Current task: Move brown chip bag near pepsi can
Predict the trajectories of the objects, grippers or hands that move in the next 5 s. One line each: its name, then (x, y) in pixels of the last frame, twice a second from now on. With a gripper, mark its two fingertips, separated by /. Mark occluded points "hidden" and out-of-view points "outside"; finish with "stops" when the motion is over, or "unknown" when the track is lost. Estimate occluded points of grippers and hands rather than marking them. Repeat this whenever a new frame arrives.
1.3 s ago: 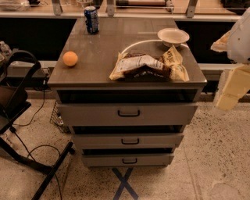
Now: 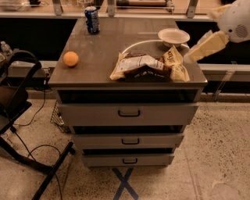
brown chip bag: (150, 67) (150, 67) (150, 67) (150, 67) (147, 68) (145, 68) (144, 65) (143, 63) (143, 60) (144, 45) (145, 19)
robot gripper: (186, 59)/(209, 15) (182, 45)/(205, 4) (171, 50)/(191, 12) (157, 65)/(171, 29) (149, 73)/(160, 45) (146, 76)/(154, 56) (146, 71)/(152, 58) (147, 69)/(151, 60) (146, 64)/(150, 55) (145, 47)/(149, 38) (147, 20)/(150, 12)

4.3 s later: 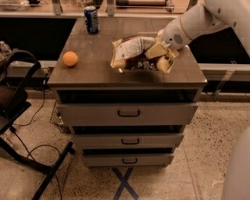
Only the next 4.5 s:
brown chip bag: (144, 54) (145, 27) (144, 14) (143, 8) (142, 1) (140, 0) (137, 6) (132, 14) (128, 19) (128, 20)
robot gripper: (145, 55)/(149, 47) (146, 29)/(150, 20) (146, 15)/(149, 9) (145, 8)/(149, 4) (145, 1)/(148, 0) outside outside (134, 12)/(137, 8) (129, 19)/(132, 14) (129, 19)/(132, 15)

